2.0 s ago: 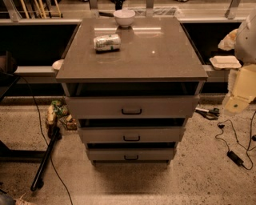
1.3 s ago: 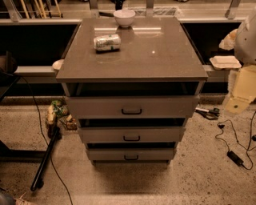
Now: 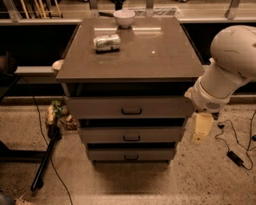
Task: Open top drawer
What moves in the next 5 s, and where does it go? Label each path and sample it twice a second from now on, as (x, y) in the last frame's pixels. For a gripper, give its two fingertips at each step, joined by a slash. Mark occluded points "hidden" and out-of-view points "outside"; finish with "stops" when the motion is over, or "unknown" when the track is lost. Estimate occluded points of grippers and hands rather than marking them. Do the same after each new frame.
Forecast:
gray drawer with black handle: (132, 100) (132, 100) (132, 100) (132, 100) (132, 100) (132, 100) (132, 100) (132, 100) (132, 101) (133, 103) (133, 107)
robot gripper with yellow fingers: (197, 143)/(186, 95) (194, 142)/(183, 95) (186, 138)/(176, 93) (178, 133)/(170, 90) (174, 128)/(167, 88) (171, 126)/(165, 88) (171, 128)/(164, 91) (172, 129)/(164, 94) (172, 126)/(165, 97) (173, 122)/(167, 101) (173, 120)/(169, 109)

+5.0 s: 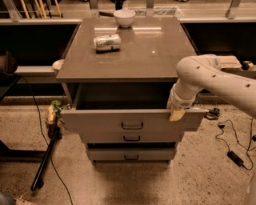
gray drawer with black handle: (133, 107) (133, 108) (133, 109) (133, 108) (133, 106) (133, 107) (133, 108) (133, 113) (134, 119) stops
robot gripper with yellow fingers: (173, 120)/(169, 109) (173, 121)/(169, 110) (174, 121)/(169, 111) (174, 124)/(169, 108) (177, 134)/(167, 102) (178, 139)/(165, 105) (179, 144)/(162, 108) (177, 141)/(166, 118) (178, 142)/(171, 131) (178, 140)/(171, 129) (179, 140)/(172, 128)

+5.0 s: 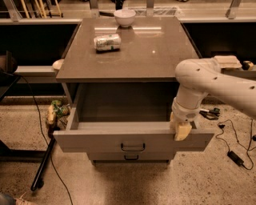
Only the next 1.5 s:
robot gripper with yellow fingers: (179, 140)/(172, 128) (189, 143)/(174, 117) (204, 136)/(181, 97) (212, 129)/(187, 84)

